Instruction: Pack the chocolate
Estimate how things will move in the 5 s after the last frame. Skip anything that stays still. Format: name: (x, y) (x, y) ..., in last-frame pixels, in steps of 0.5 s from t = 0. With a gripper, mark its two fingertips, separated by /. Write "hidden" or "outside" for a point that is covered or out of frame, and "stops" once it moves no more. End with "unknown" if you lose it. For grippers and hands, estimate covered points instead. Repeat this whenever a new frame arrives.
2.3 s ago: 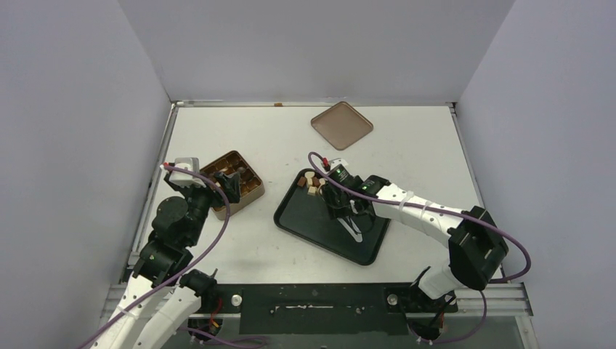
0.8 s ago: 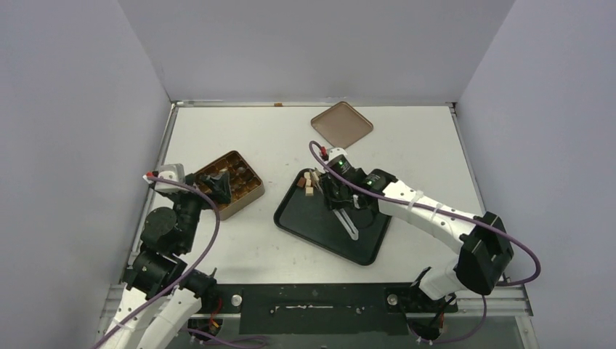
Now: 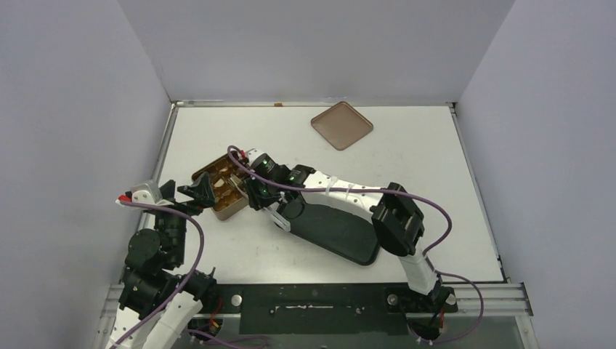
metal tongs: (261, 204) (255, 207) (259, 205) (280, 201) (313, 207) (330, 222) (327, 225) (325, 225) (325, 225) (318, 219) (291, 208)
white chocolate piece: hidden hidden hidden hidden hidden (309, 191) hidden hidden hidden hidden (267, 176)
right gripper: (257, 207)/(266, 201) (249, 210)/(259, 203) (254, 208)/(264, 201) (275, 205)/(287, 198) (308, 211)/(320, 205) (325, 224)/(337, 219) (321, 225)/(332, 220) (319, 224)/(329, 220) (319, 224)/(329, 220) (313, 220)/(323, 216) (288, 213)/(297, 207)

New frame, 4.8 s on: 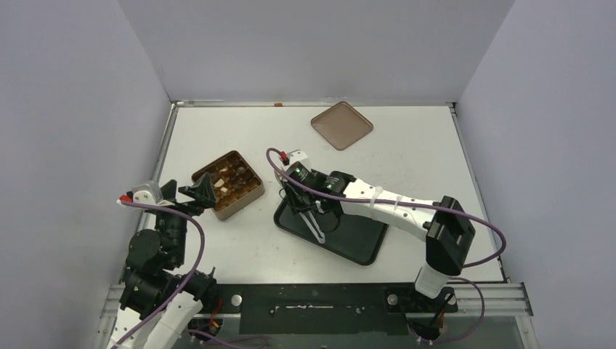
metal tongs: (301, 208) (269, 208) (253, 206) (247, 210) (247, 210) (247, 210) (273, 204) (324, 210) (329, 212) stops
white chocolate piece: (279, 174) (241, 180) (223, 181) (215, 187) (215, 194) stops
right gripper: (297, 212)/(307, 207) (267, 214)/(276, 206) (250, 211)/(258, 203) (243, 215)/(252, 207) (243, 216)/(253, 207) (243, 216)/(253, 207) (271, 210)/(282, 203) (320, 214)/(332, 209) stops

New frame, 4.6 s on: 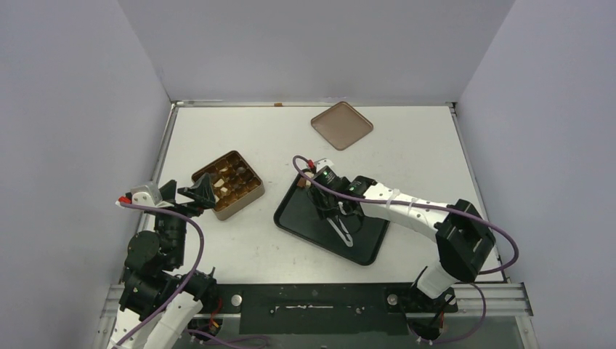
metal tongs: (330, 215) (329, 213) (329, 213) (329, 210) (307, 204) (281, 209) (281, 210) (302, 213) (323, 216) (343, 219) (345, 219)
white chocolate piece: (309, 182) (309, 182) (309, 182) (309, 177) (282, 171) (254, 181) stops
right gripper: (324, 217)/(336, 212) (324, 215)/(335, 210) (324, 215)/(334, 210) (325, 213)/(335, 208) (304, 207)/(314, 203) (277, 212)/(287, 206) (277, 213)/(287, 206) (297, 215)/(308, 209) (317, 218)/(329, 212) (338, 220)/(349, 215) (340, 220)/(351, 215)

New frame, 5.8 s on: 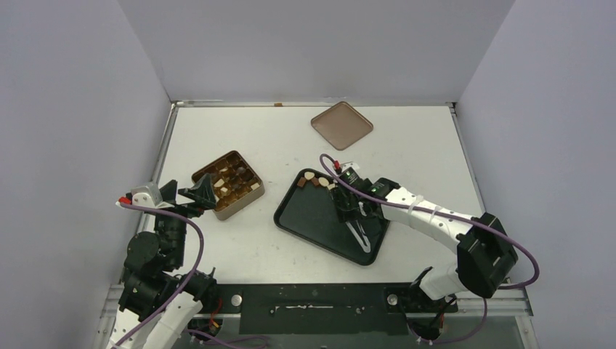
metal tongs: (348, 219) (346, 217) (344, 214) (317, 201) (279, 211) (273, 211) (270, 211) (275, 208) (310, 206) (333, 211) (339, 216)
white chocolate piece: (333, 186) hidden (326, 183) (296, 167) (252, 184) (246, 185) (243, 193) stops
right gripper: (343, 221)/(354, 216) (341, 217)/(350, 213) (339, 215)/(348, 211) (314, 206)/(325, 201) (274, 215)/(284, 208) (268, 215)/(278, 208) (266, 215)/(276, 207) (271, 213)/(281, 205) (306, 210)/(318, 204) (327, 213)/(340, 209) (333, 217)/(345, 213)

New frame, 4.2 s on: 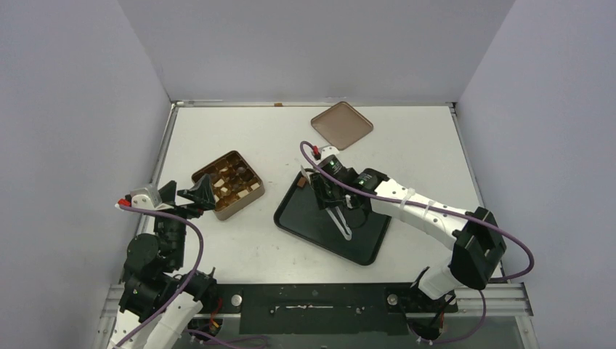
metal tongs: (327, 205) (339, 217) (340, 216) (339, 217) (333, 215) (322, 211) (296, 211) (258, 222) (258, 223) (262, 222) (271, 217)
white chocolate piece: hidden (322, 181) (322, 181) (322, 181) (315, 179) (302, 175) (271, 177) (229, 192) (229, 196) (232, 201) (232, 201)
right gripper: (322, 208)/(335, 203) (332, 218)/(345, 214) (333, 216)/(346, 212) (333, 217)/(344, 214) (328, 217)/(338, 212) (318, 214)/(328, 210) (293, 216)/(302, 211) (257, 229)/(267, 221) (255, 228)/(265, 221) (258, 228)/(268, 220) (268, 223)/(279, 216)

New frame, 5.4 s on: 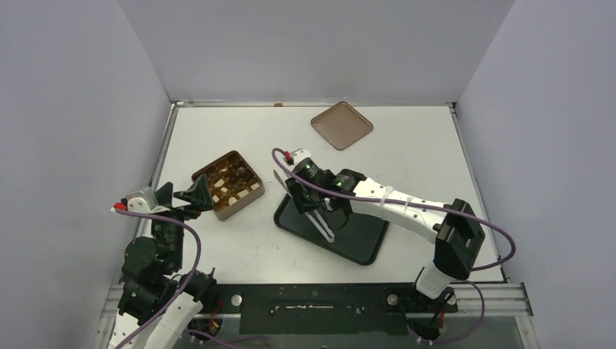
metal tongs: (305, 206) (336, 212) (339, 212) (338, 212) (336, 212) (336, 211) (315, 211) (289, 210) (264, 215) (256, 219) (255, 219)
brown chocolate piece: hidden (316, 181) (316, 181) (316, 181) (316, 181) (315, 180) (291, 180) (262, 180) (232, 188) (224, 193) (222, 194)
right gripper: (302, 212)/(314, 205) (330, 213)/(341, 208) (333, 211)/(344, 206) (332, 212)/(343, 207) (331, 213)/(341, 208) (331, 212)/(341, 207) (311, 213)/(320, 208) (286, 215)/(296, 209) (261, 220)/(270, 214) (254, 226)/(264, 218) (253, 227)/(264, 219)

